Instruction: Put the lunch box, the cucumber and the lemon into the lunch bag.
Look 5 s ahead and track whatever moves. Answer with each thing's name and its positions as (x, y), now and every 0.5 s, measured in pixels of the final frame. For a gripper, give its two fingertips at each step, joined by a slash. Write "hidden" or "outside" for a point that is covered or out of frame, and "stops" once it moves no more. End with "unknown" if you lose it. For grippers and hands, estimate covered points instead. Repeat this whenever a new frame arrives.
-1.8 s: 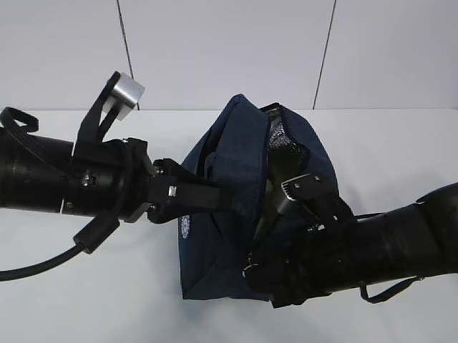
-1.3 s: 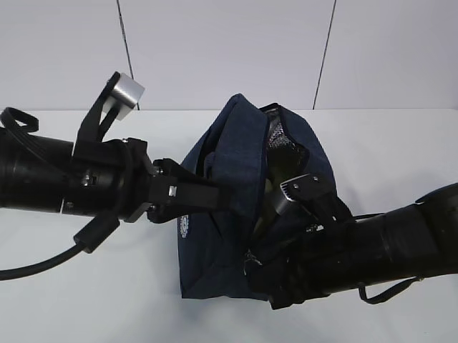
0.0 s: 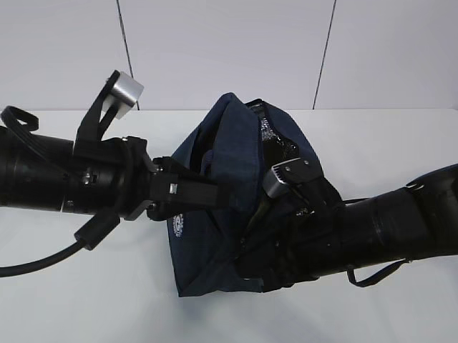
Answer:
robot's right gripper: (239, 266)/(239, 266) (244, 279)/(244, 279) (254, 278)/(255, 278) (269, 279)/(269, 279) (273, 265)/(273, 264) (274, 262)/(275, 262) (270, 278)/(270, 278) (262, 289)/(262, 289) (259, 294)/(259, 293) (257, 296)/(257, 296) (256, 297)/(256, 296)

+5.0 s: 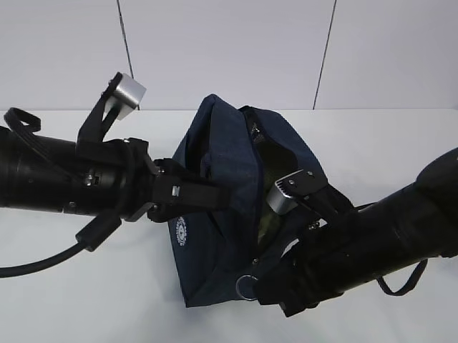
robot's right gripper: (257, 297)/(257, 296) (240, 296)/(246, 291) (231, 294)/(241, 286) (230, 297)/(240, 288) (234, 300)/(243, 291) (240, 303)/(247, 296) (239, 294)/(243, 291) (240, 293)/(242, 291) (241, 298)/(243, 296) (242, 299)/(244, 297) (245, 301)/(246, 301)

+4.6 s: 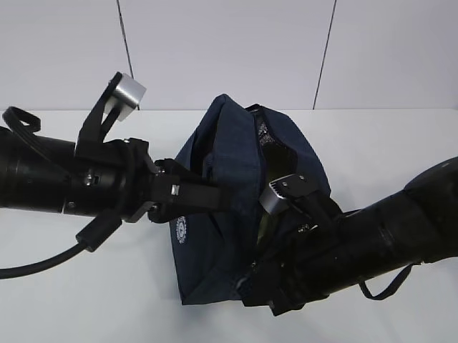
navy blue lunch bag: (247, 202) (245, 202) (242, 202) (238, 203) (235, 205) (234, 207) (234, 209) (235, 211) (248, 216) (244, 215) (240, 212)
robot's right gripper: (242, 298)/(243, 297) (247, 303)/(247, 303) (252, 309)/(252, 309) (266, 309)/(266, 308) (271, 297)/(271, 296) (276, 285)/(276, 285) (264, 240)/(264, 239) (284, 221)/(285, 221) (302, 193)/(302, 193) (295, 186)/(295, 185) (267, 166)/(267, 166)

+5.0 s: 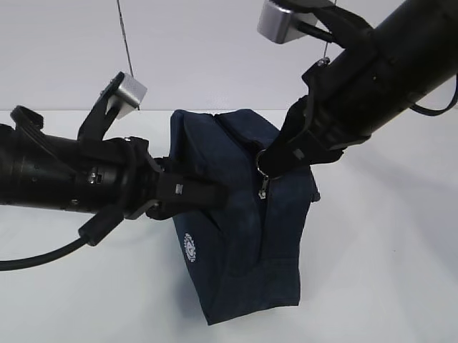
navy blue lunch bag: (240, 212) (238, 210) (237, 209) (234, 207) (228, 205) (208, 200) (188, 196) (171, 174) (161, 152) stops
robot's left gripper: (226, 197)/(226, 197) (224, 198)/(224, 198) (223, 199)/(223, 199) (222, 201)/(222, 201) (221, 205)/(221, 205) (190, 192)/(190, 192) (115, 155)/(115, 155) (100, 99)/(100, 99) (101, 100)/(101, 100) (106, 109)/(106, 109) (108, 111)/(108, 111)
robot's right gripper: (266, 165)/(266, 164) (249, 143)/(250, 142) (236, 122)/(236, 122) (213, 100)/(213, 100) (197, 94)/(198, 93) (248, 98)/(248, 98) (260, 128)/(261, 128) (264, 123)/(265, 123) (255, 127)/(256, 127) (251, 141)/(251, 141) (247, 136)/(247, 136)

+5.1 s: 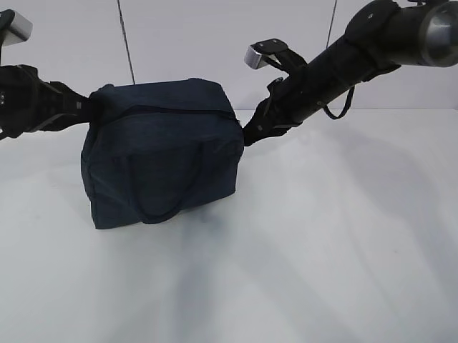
navy blue lunch bag: (161, 152) (160, 156) (161, 157) (154, 157) (138, 156) (133, 157) (132, 157) (133, 159) (133, 160) (134, 160) (141, 154)
robot's left gripper: (108, 111)/(108, 111) (109, 112)/(109, 112) (109, 113)/(109, 113) (99, 115)/(118, 124) (98, 84)/(108, 114) (138, 128)/(140, 161) (140, 128)/(141, 129) (141, 131)/(141, 131) (142, 133)/(142, 133) (144, 133)/(144, 133) (158, 127)/(158, 127)
robot's right gripper: (247, 138)/(247, 138) (246, 151)/(246, 151) (236, 159)/(236, 159) (232, 167)/(232, 166) (209, 163)/(209, 163) (201, 163)/(202, 163) (212, 167)/(213, 167) (228, 176)/(228, 176) (227, 179)/(227, 179) (237, 185)/(241, 178) (250, 171)/(256, 157)

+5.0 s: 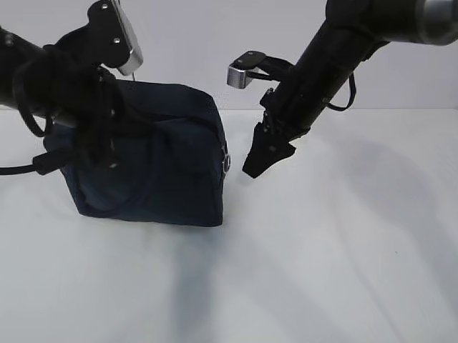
navy blue lunch bag: (141, 154) (154, 159) (167, 164) (177, 168) stops
robot's left gripper: (158, 127)/(158, 127) (177, 97)/(177, 97) (174, 104)/(193, 112) (161, 81)/(179, 86) outside outside outside outside outside outside outside
robot's right gripper: (250, 171)/(256, 157) (256, 148)/(268, 138) (262, 117)/(275, 105) (275, 98)/(291, 87) (335, 34)/(356, 20) (449, 27)/outside outside outside stops

